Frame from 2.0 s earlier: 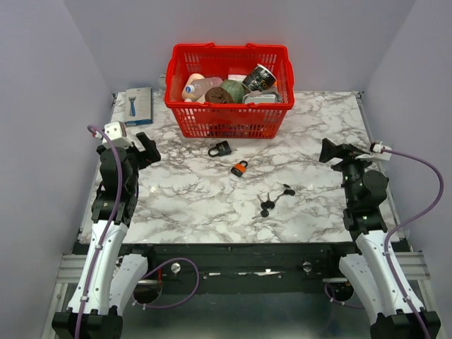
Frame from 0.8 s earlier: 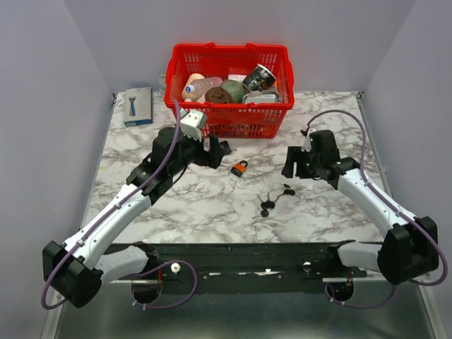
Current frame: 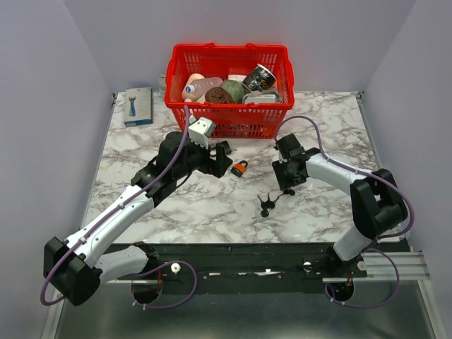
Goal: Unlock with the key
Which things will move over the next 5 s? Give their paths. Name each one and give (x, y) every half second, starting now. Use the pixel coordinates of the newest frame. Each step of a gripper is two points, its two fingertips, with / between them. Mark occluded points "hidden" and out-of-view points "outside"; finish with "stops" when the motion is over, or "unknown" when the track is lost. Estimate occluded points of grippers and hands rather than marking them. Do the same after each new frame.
small set of black-headed keys: (287, 191) (290, 191) (283, 176) (259, 173) (255, 167) (268, 162) (280, 163) (285, 165) stops
robot's left gripper: (212, 151)/(232, 161) (214, 152)/(233, 162) (215, 153)/(234, 163) (228, 155)/(244, 168) (229, 155)/(245, 169) (229, 159)/(247, 168) (232, 163)/(248, 174) (233, 164)/(247, 174) (233, 167)/(240, 172) (210, 160)/(217, 166) (202, 161)/(208, 167)
robot's right gripper: (282, 188)/(293, 185) (286, 186)/(289, 185) (283, 178)/(283, 178) (254, 174)/(254, 174) (254, 170)/(254, 170) (278, 168)/(278, 168) (285, 166)/(285, 166) stops

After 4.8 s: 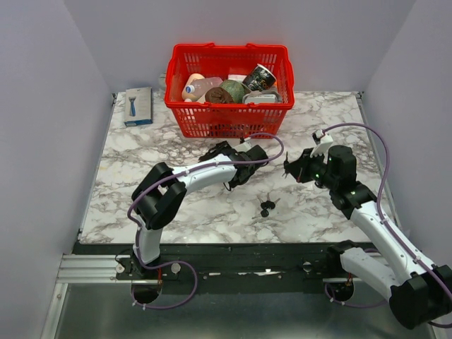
small set of black-headed keys: (286, 165) (282, 167) (264, 182) (242, 198) (227, 203) (220, 204) (218, 205) (217, 204) stops
robot's left gripper: (202, 159)/(208, 166) (203, 164)/(211, 169) (204, 179)/(213, 181) (205, 178)/(215, 177) (205, 177)/(215, 176) (206, 179)/(215, 178) (207, 181)/(217, 181) stops
robot's right gripper: (286, 166)/(286, 166) (285, 166)/(285, 166) (274, 176)/(274, 176) (238, 203)/(238, 203) (227, 206)/(227, 206) (220, 205)/(220, 205) (217, 208)/(217, 208) (215, 207)/(215, 207) stops

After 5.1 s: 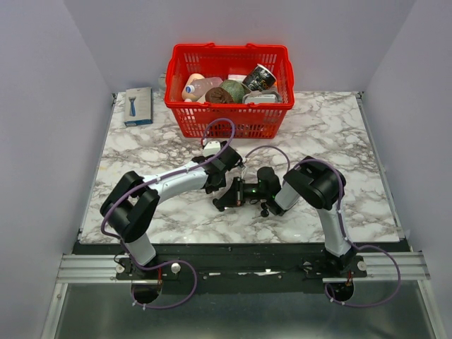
small set of black-headed keys: (217, 202) (217, 201) (218, 201) (218, 201) (220, 201) (223, 201) (224, 201) (224, 200) (225, 200) (228, 199) (233, 196)
robot's left gripper: (208, 183)/(217, 182) (208, 182)/(218, 181) (209, 183)/(218, 182) (211, 183)/(220, 182) (212, 183)/(222, 181) (214, 183)/(223, 181) (215, 183)/(224, 181) (214, 183)/(224, 181) (216, 182)/(225, 180) (218, 183)/(227, 181) (225, 181)/(234, 179)
robot's right gripper: (216, 204)/(216, 204) (216, 203)/(216, 203) (217, 202)/(217, 202) (218, 202)/(218, 202) (220, 201)/(220, 201) (222, 201)/(222, 201) (223, 200)/(223, 200) (223, 200)/(223, 200) (223, 196)/(223, 196) (224, 194)/(224, 194) (230, 192)/(230, 192)

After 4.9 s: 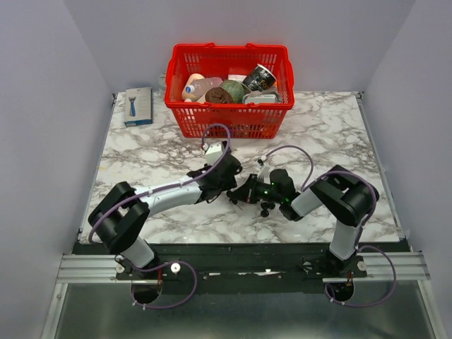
orange padlock: hidden (231, 170) (232, 169) (235, 167) (239, 165) (241, 164) (240, 164) (238, 166) (226, 172) (224, 181) (225, 185)
small set of black-headed keys: (232, 198) (233, 191) (235, 188) (237, 188) (241, 186) (243, 185) (244, 185) (243, 188) (222, 198) (219, 204) (218, 207)
robot's left gripper: (224, 183)/(234, 181) (228, 175)/(237, 173) (231, 172)/(240, 171) (234, 171)/(242, 170) (237, 169)/(246, 169) (240, 169)/(249, 168) (242, 174)/(253, 173) (241, 175)/(252, 174) (222, 183)/(232, 184) (233, 196)/(237, 205) (227, 190)/(233, 199)
robot's right gripper: (230, 194)/(230, 194) (232, 187)/(232, 187) (234, 186)/(234, 186) (236, 185)/(236, 185) (240, 184)/(240, 184) (242, 183)/(242, 183) (242, 181)/(242, 181) (243, 183)/(243, 183) (243, 188)/(250, 179) (236, 179)/(240, 166) (228, 176)/(236, 168)

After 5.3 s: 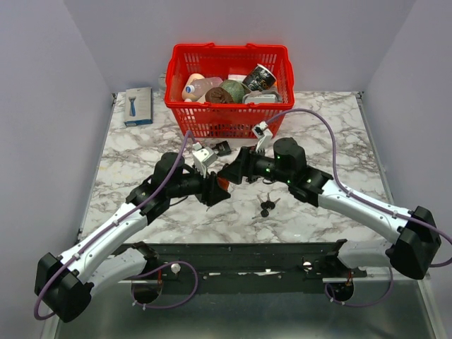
orange padlock: (222, 182) (222, 183) (222, 183) hidden hidden hidden hidden (257, 172) stops
small set of black-headed keys: (210, 203) (210, 202) (210, 202) (222, 198) (235, 193) (248, 191) (253, 189) stops
robot's left gripper: (224, 187)/(231, 195) (224, 187)/(231, 195) (226, 188)/(232, 195) (237, 188)/(243, 193) (239, 181)/(248, 181) (248, 182)/(258, 181) (248, 179)/(266, 177) (237, 173)/(257, 176) (204, 150)/(225, 154) stops
robot's right gripper: (218, 174)/(229, 171) (208, 173)/(219, 170) (209, 171)/(215, 170) (225, 169)/(235, 167) (260, 167)/(277, 168) (267, 167)/(284, 169) (275, 166)/(293, 167) (277, 167)/(296, 167) (261, 169)/(279, 166) (252, 176)/(269, 174) (254, 176)/(266, 174)

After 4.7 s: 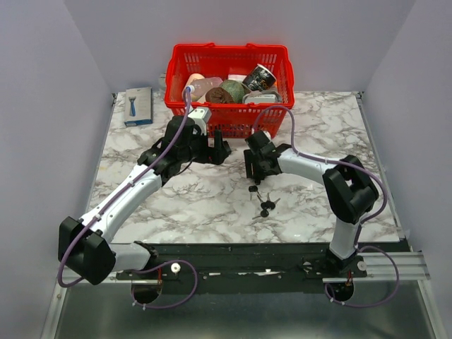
orange padlock: (257, 172) (258, 171) (261, 169) (269, 165) (281, 161) (295, 156) (309, 151) stops
small set of black-headed keys: (254, 189) (254, 188) (258, 186) (265, 183) (276, 178) (290, 172) (302, 166) (303, 161) stops
robot's left gripper: (207, 149)/(228, 153) (207, 150)/(228, 154) (207, 149)/(228, 153) (206, 148)/(227, 153) (205, 147)/(226, 152) (206, 148)/(226, 153) (206, 148)/(227, 153) (202, 146)/(223, 150) (202, 145)/(223, 151) (193, 140)/(214, 144) (192, 141)/(213, 145)
robot's right gripper: (251, 175)/(267, 173) (254, 176)/(265, 174) (257, 175)/(267, 174) (270, 172)/(280, 172) (275, 170)/(286, 170) (289, 168)/(300, 167) (304, 155)/(314, 156) (303, 150)/(314, 151) (300, 149)/(321, 152) (300, 143)/(321, 147) (294, 140)/(313, 146)

